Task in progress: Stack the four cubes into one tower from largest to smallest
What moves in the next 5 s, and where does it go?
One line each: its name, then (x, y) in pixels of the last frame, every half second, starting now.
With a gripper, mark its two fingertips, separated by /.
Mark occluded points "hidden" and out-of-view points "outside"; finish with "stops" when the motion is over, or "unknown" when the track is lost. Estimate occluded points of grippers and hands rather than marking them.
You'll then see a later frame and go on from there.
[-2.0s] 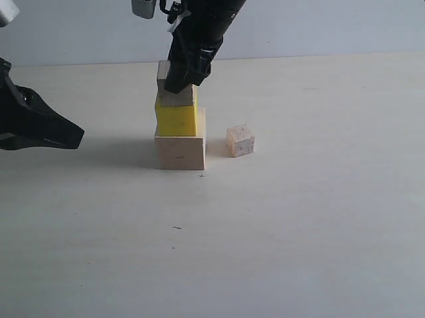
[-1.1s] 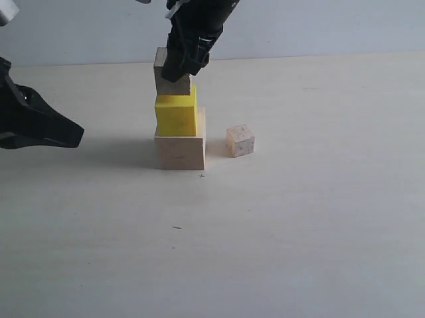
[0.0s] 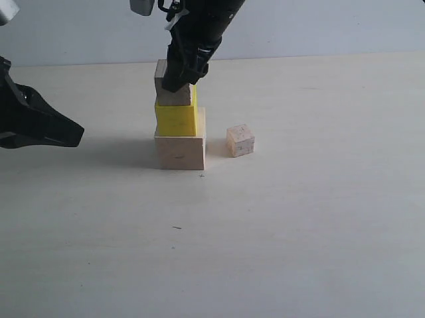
robot's left gripper: (81, 138)/(82, 138) (81, 138)/(82, 138) (81, 138)/(82, 138) (81, 138)/(82, 138) (81, 156)/(81, 156) (63, 163)/(63, 164) stops
robot's right gripper: (167, 89)/(172, 62) (164, 90)/(171, 59) (159, 67)/(173, 31) outside outside (275, 80)/(275, 80) (247, 98)/(276, 92) (227, 114)/(259, 111) (227, 114)/(258, 111) (228, 125)/(259, 122) (224, 125)/(255, 123)

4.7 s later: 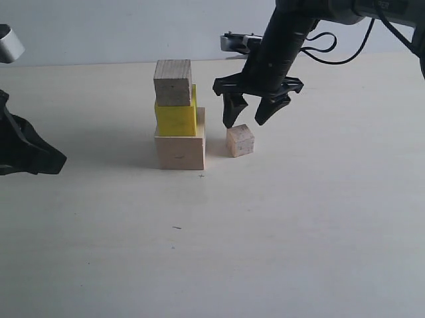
small wooden cube: (240, 140) (240, 140) (240, 140) (240, 140) (243, 131) (256, 84) (224, 24) (194, 33) (192, 27) (186, 13) (167, 18)
robot's left gripper: (62, 165)/(63, 165) (62, 165)/(63, 165) (62, 165)/(63, 165) (63, 162)/(63, 163) (63, 159)/(63, 160) (63, 159)/(63, 160) (70, 157)/(70, 158) (70, 162)/(70, 162) (70, 165)/(71, 165) (70, 165)/(71, 165) (71, 161)/(71, 161)
robot's right gripper: (226, 125)/(257, 123) (224, 125)/(254, 122) (221, 128)/(252, 125) (221, 137)/(251, 134) (226, 141)/(247, 140) (240, 85)/(265, 83) (202, 22)/(233, 25) (173, 37)/(201, 31) (204, 59)/(214, 36) outside (141, 16)/(178, 18)

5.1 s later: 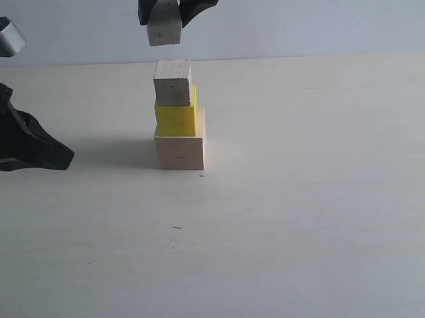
small wooden cube: (164, 23) (159, 34) (156, 35) (161, 33) (153, 35) (157, 33) (178, 22) (184, 7) (205, 3) (328, 53) hidden
robot's left gripper: (71, 161)/(71, 161) (71, 161)/(71, 161) (71, 161)/(71, 162) (71, 161)/(71, 162) (71, 161)/(71, 161) (71, 161)/(71, 161) (69, 161)/(70, 161) (70, 159)/(70, 159) (69, 157)/(70, 158) (69, 157)/(70, 157) (71, 152)/(72, 152)
robot's right gripper: (140, 21)/(178, 24) (137, 30)/(174, 36) (134, 34)/(170, 35) (134, 32)/(171, 35) (141, 33)/(177, 31) (136, 47)/(152, 24) (162, 38)/(175, 14) outside outside/(213, 4) (316, 52)/(336, 70) outside

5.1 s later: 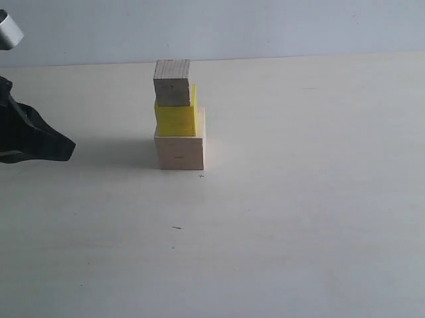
small wooden cube: hidden hidden (244, 0) (230, 21) (183, 60) (178, 34) (173, 43) (173, 46) (177, 43) (180, 41) (169, 55)
robot's right gripper: outside outside outside (220, 2)/outside (161, 72)/(188, 59) (157, 38)/(190, 30) (151, 46)/(187, 47) (149, 31)/(185, 36) (156, 32)/(192, 39) (157, 38)/(193, 44) (148, 50)/(182, 56)

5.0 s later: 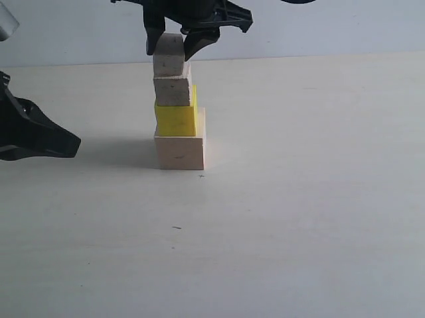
small wooden cube: (169, 55) (168, 39) (168, 44) (167, 46) (168, 28) (166, 41) (166, 45) (165, 50) (181, 53) (181, 50) (180, 48)
robot's right gripper: (148, 50)/(182, 56) (145, 29)/(180, 36) (147, 44)/(181, 51) (146, 45)/(180, 52) (143, 28)/(179, 35) (145, 39)/(179, 45) (144, 42)/(178, 48) (144, 46)/(179, 52) (154, 28)/(190, 33) (164, 28)/(200, 32) (157, 45)/(192, 49)

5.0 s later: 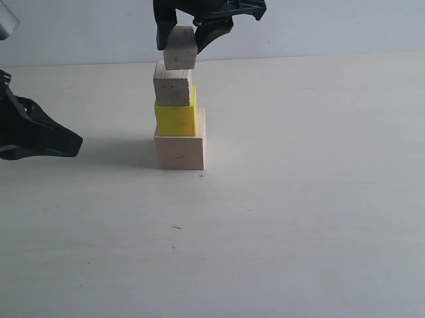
small wooden cube: (180, 48) (173, 56) (171, 50) (176, 52) (171, 52) (172, 57) stops
robot's right gripper: (157, 45)/(192, 49) (152, 52)/(187, 57) (150, 48)/(184, 53) (154, 48)/(188, 52) (150, 48)/(184, 54) (148, 48)/(187, 54) (147, 50)/(188, 58) (143, 57)/(185, 65) (140, 44)/(184, 54) outside outside

